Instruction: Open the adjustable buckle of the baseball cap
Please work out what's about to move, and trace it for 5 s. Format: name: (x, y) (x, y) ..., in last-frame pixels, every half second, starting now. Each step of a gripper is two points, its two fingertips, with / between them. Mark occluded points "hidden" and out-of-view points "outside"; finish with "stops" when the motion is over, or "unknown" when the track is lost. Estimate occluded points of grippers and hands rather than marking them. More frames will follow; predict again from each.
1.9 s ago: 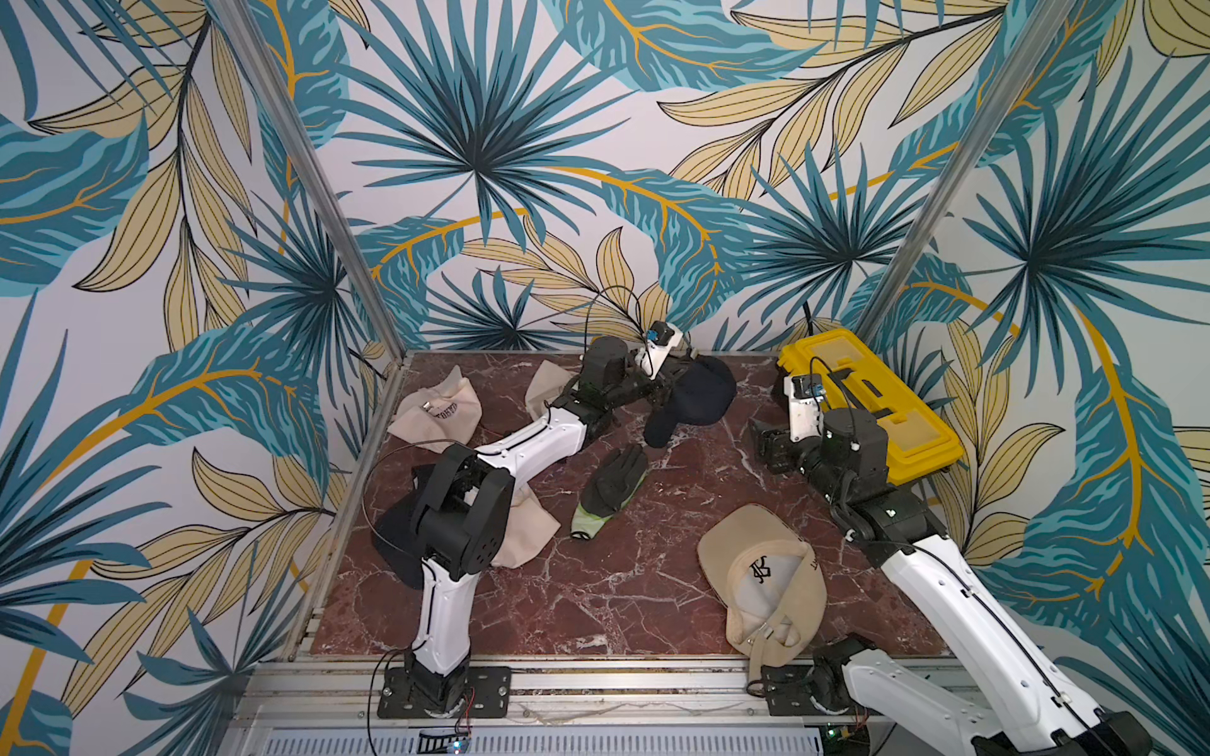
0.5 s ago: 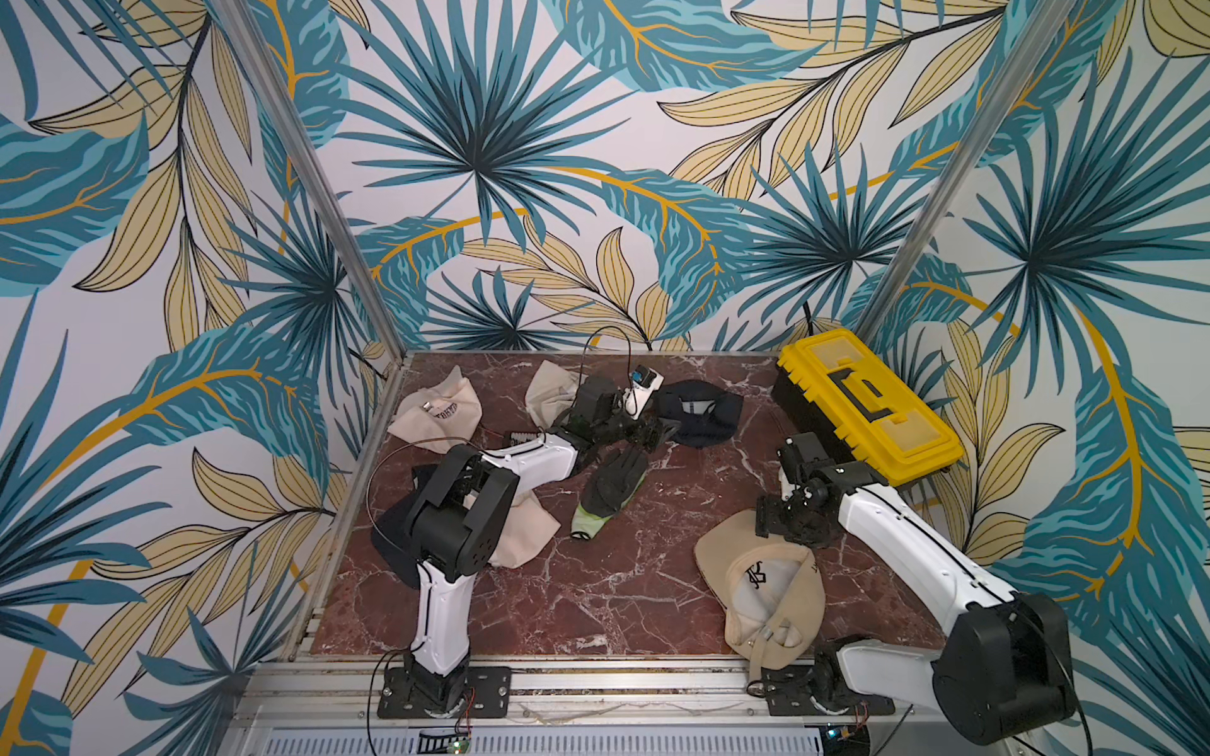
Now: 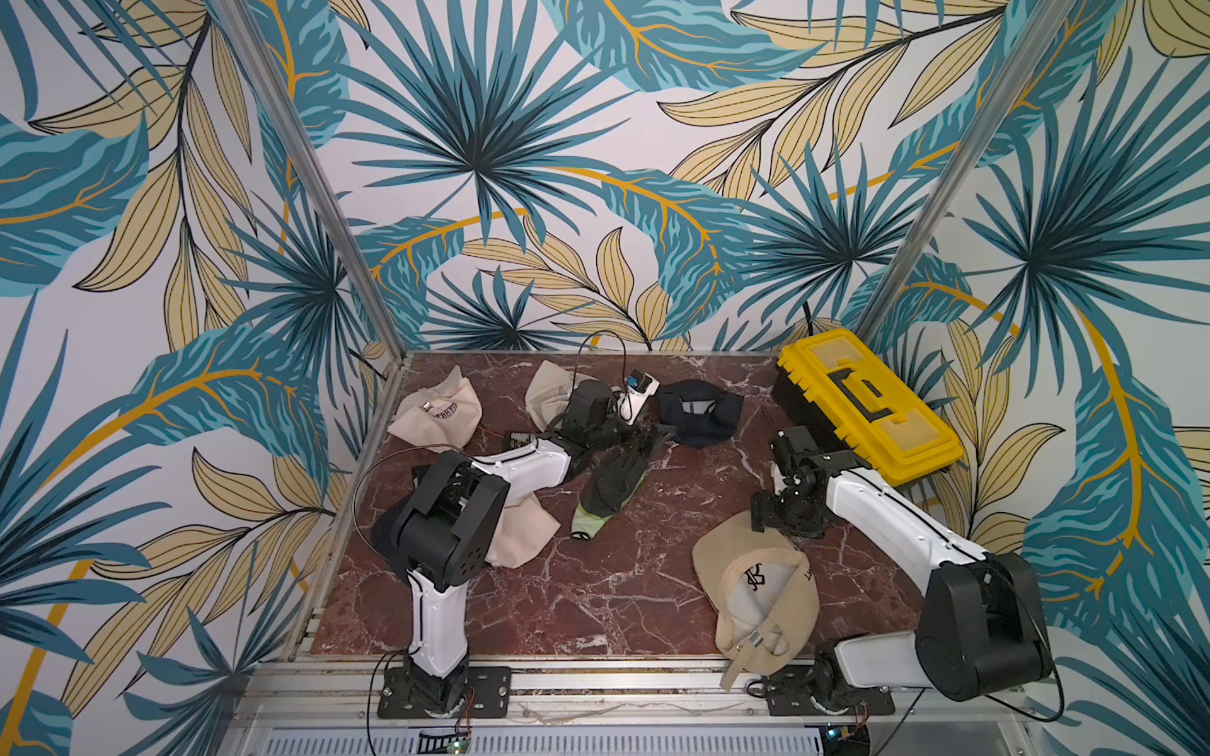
tan baseball cap: (756, 592) (749, 561) (741, 469) (734, 411) (730, 382) (723, 397) (717, 412) (711, 427) (635, 446) (660, 469) (675, 482)
robot's left gripper: (648, 407)/(674, 430) (648, 407)/(674, 429) (628, 396)/(660, 421) (626, 397)/(656, 428) (624, 394)/(652, 429) (635, 378)/(659, 403) (654, 398)/(657, 401) (657, 402)/(658, 403) (665, 407)/(666, 408) (683, 430)/(684, 431) (686, 439)/(686, 440)
robot's right gripper: (754, 527)/(792, 532) (769, 505)/(770, 505) (785, 428)/(786, 429) (790, 374)/(791, 375) (787, 351)/(788, 351) (773, 346)/(773, 346) (760, 344)/(761, 344) (774, 384)/(802, 382) (774, 420)/(803, 412) (708, 444)/(731, 441) (685, 447)/(707, 450)

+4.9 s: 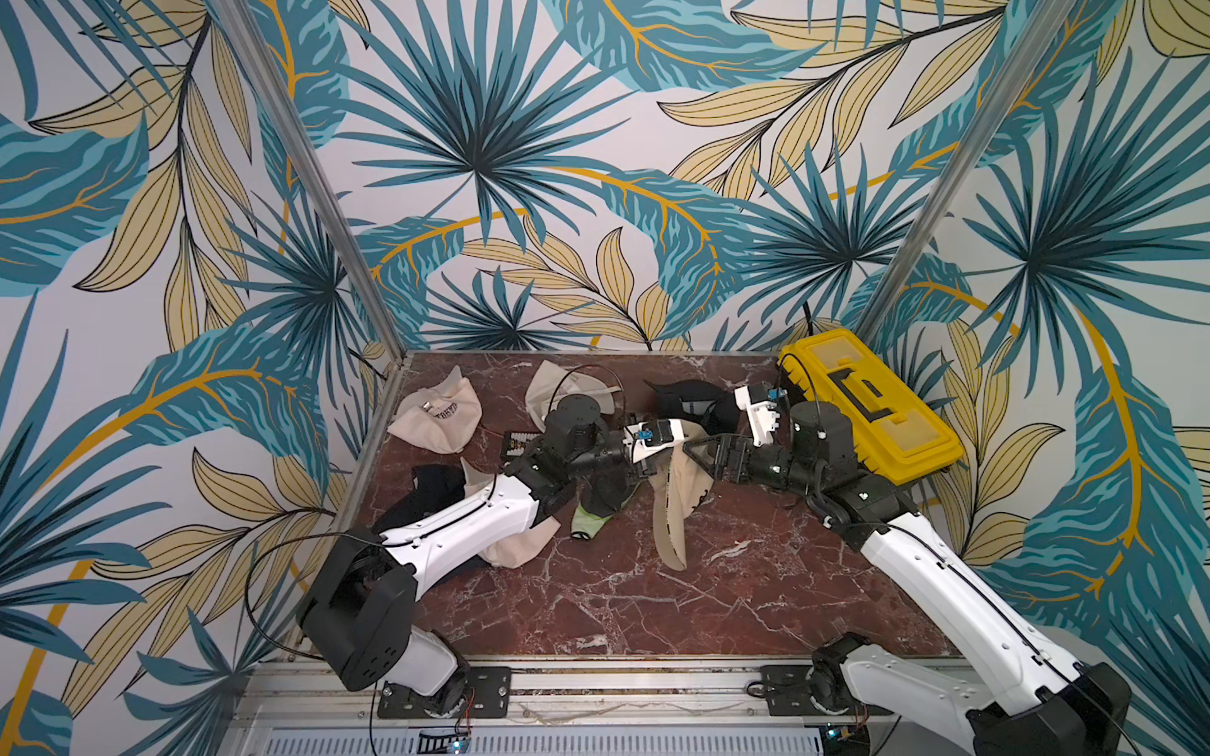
tan baseball cap: (681, 488) (650, 459) (671, 434) (679, 415) (669, 410) (668, 392) (671, 377) (673, 369) (676, 370) (675, 378) (667, 396)
robot's left gripper: (686, 438)/(687, 440) (684, 435)/(685, 436) (655, 398)/(677, 441) (596, 419)/(627, 453) (599, 434)/(619, 453) (602, 436)/(623, 460) (605, 406)/(636, 444) (598, 379)/(632, 412) (601, 362)/(641, 393) (615, 364)/(635, 378) (618, 385)/(620, 386)
robot's right gripper: (685, 446)/(708, 448) (686, 442)/(687, 442) (697, 429)/(697, 429) (714, 410)/(714, 410) (712, 401)/(712, 400) (716, 384)/(716, 384) (720, 368)/(721, 367) (725, 360)/(725, 360) (728, 359)/(728, 359) (733, 364)/(733, 363) (719, 378)/(719, 378)

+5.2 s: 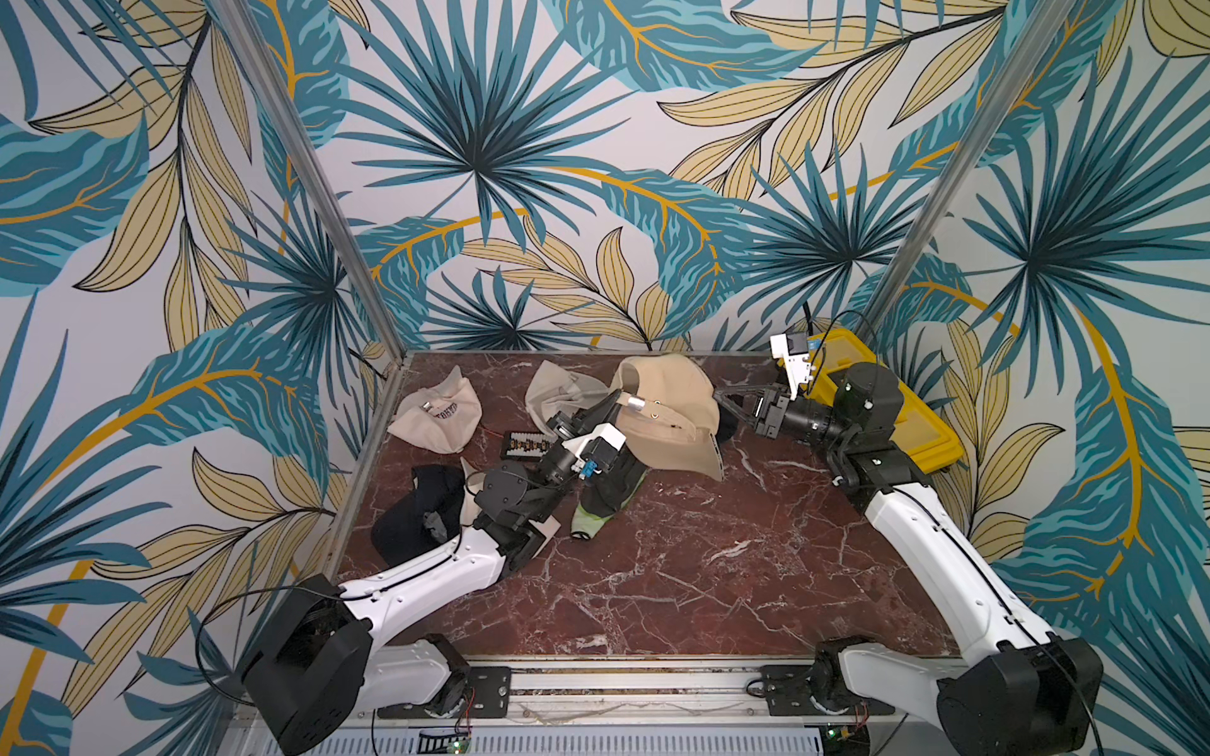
tan baseball cap: (665, 410) (658, 456) (652, 495) (651, 506) (651, 517) (657, 510) (669, 497) (674, 492) stops
robot's left gripper: (622, 393)/(624, 395) (631, 425)/(632, 427) (645, 457)/(645, 459) (646, 460)/(647, 462) (653, 471)/(653, 473) (624, 435)/(642, 464) (631, 456)/(644, 468) (664, 488)/(674, 494) (673, 480)/(686, 487) stops
robot's right gripper: (714, 392)/(716, 391) (713, 427)/(723, 419) (690, 474)/(705, 461) (676, 487)/(693, 468) (677, 483)/(692, 462) (682, 472)/(682, 472) (691, 453)/(691, 452) stops

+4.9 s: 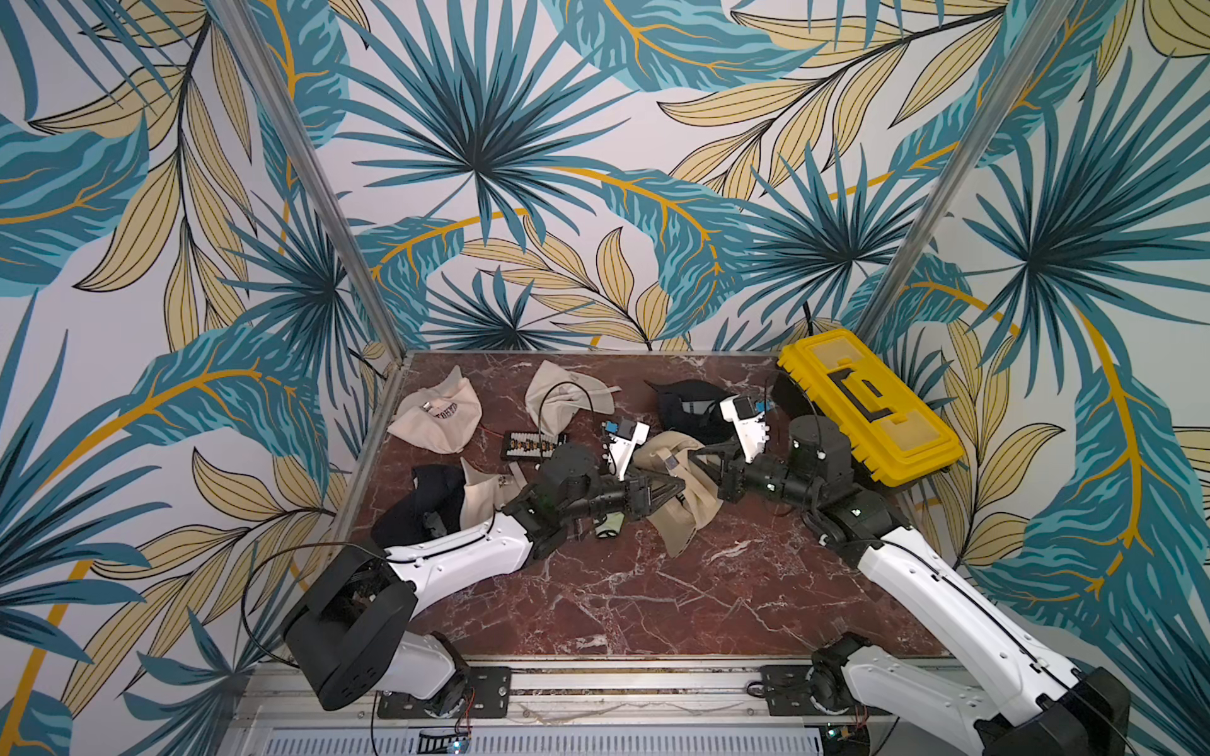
robot's left gripper: (677, 481)/(684, 485) (685, 493)/(692, 498) (679, 481)/(687, 485) (679, 488)/(683, 490) (679, 494)/(681, 496) (675, 482)/(681, 487) (673, 475)/(679, 480) (672, 483)/(674, 486) (671, 488)/(672, 489) (682, 498)/(682, 499) (690, 515)/(690, 516)
robot's right gripper: (689, 453)/(689, 452) (689, 453)/(689, 452) (688, 450)/(688, 450) (687, 450)/(687, 450) (687, 450)/(688, 449) (680, 462)/(680, 462) (678, 466)/(678, 466) (675, 463)/(675, 462) (679, 470)/(690, 457) (687, 486)/(696, 484) (705, 503)/(713, 502)

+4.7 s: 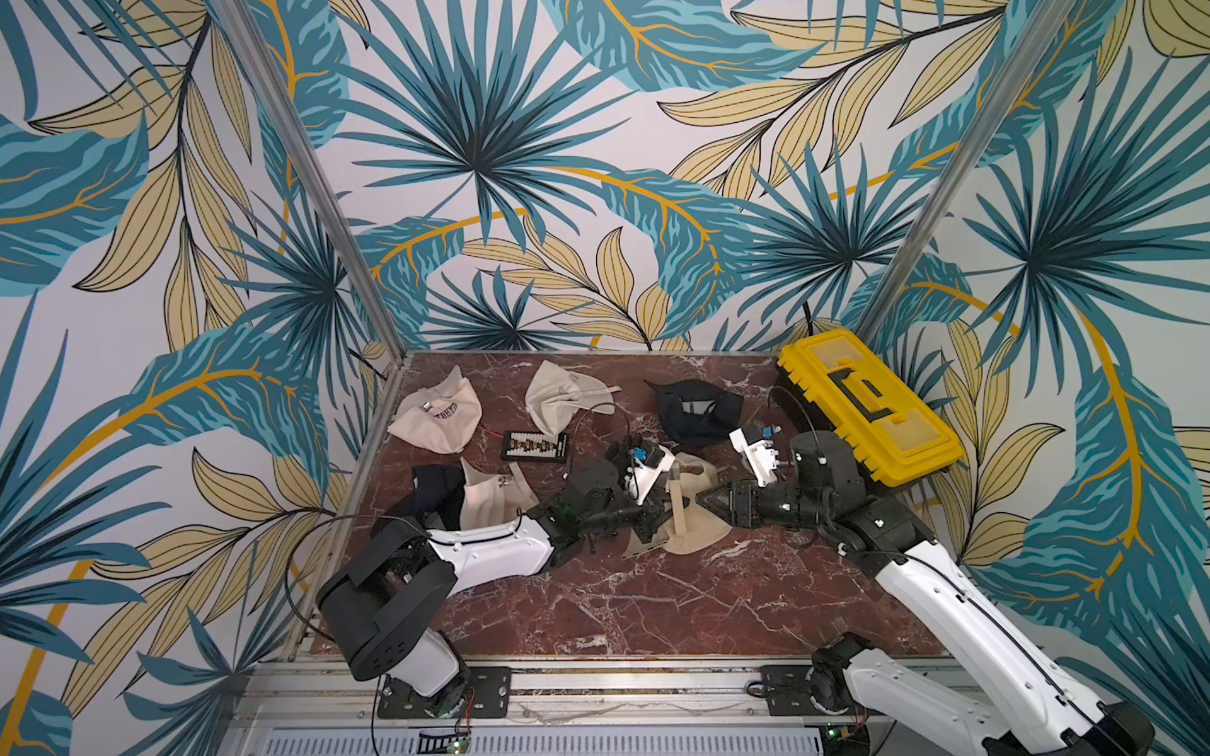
tan baseball cap: (683, 507) (678, 509) (673, 511) (672, 511) (673, 509) (675, 513) (670, 517) (671, 522) (683, 512) (675, 545) (669, 559)
robot's left gripper: (686, 501)/(687, 501) (691, 517)/(692, 518) (691, 518)/(692, 518) (694, 515)/(695, 516) (697, 512)/(697, 513) (696, 515)/(697, 516) (694, 522)/(694, 523) (691, 536)/(692, 537) (684, 526)/(684, 527) (668, 514)/(668, 516) (652, 556)/(652, 557)
robot's right gripper: (697, 498)/(707, 497) (694, 503)/(702, 503) (679, 501)/(684, 504) (684, 493)/(684, 494) (695, 492)/(696, 492) (707, 473)/(707, 473) (707, 469)/(728, 467) (709, 469)/(734, 460) (696, 484)/(722, 481) (700, 509)/(719, 488) (692, 519)/(705, 496)

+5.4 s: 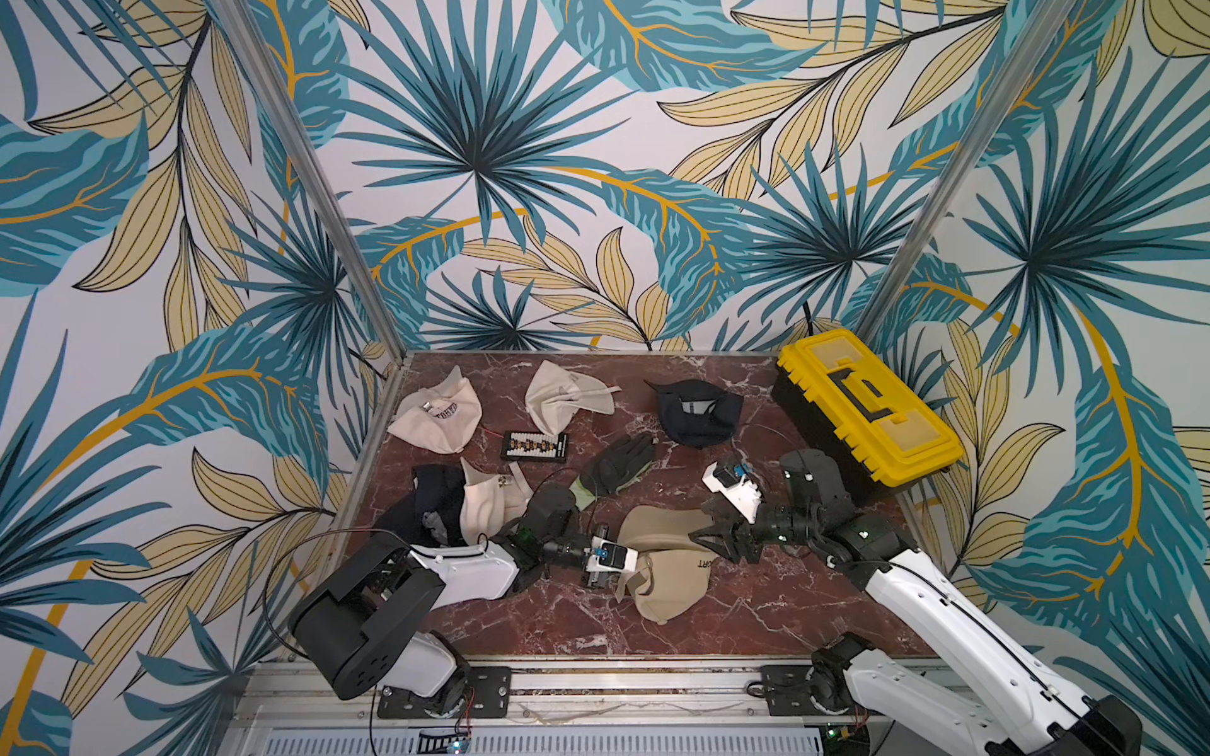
tan baseball cap: (667, 559) (665, 559) (663, 561) (662, 560) (665, 561) (665, 559) (667, 554) (675, 538) stops
robot's left gripper: (647, 569)/(647, 570) (647, 569)/(647, 570) (647, 568)/(647, 569) (649, 556)/(647, 572) (655, 571)/(654, 574) (659, 571)/(659, 573) (659, 562)/(658, 565) (674, 542)/(674, 545) (681, 528)/(681, 530) (682, 529)/(682, 531) (684, 521)/(681, 542)
robot's right gripper: (690, 536)/(701, 511) (677, 571)/(678, 544) (659, 570)/(659, 545) (661, 553)/(661, 553) (664, 553)/(664, 552) (662, 550)/(662, 550) (665, 543)/(674, 527) (687, 521)/(704, 505) (685, 524)/(698, 512) (691, 514)/(692, 514) (693, 513)/(693, 513)

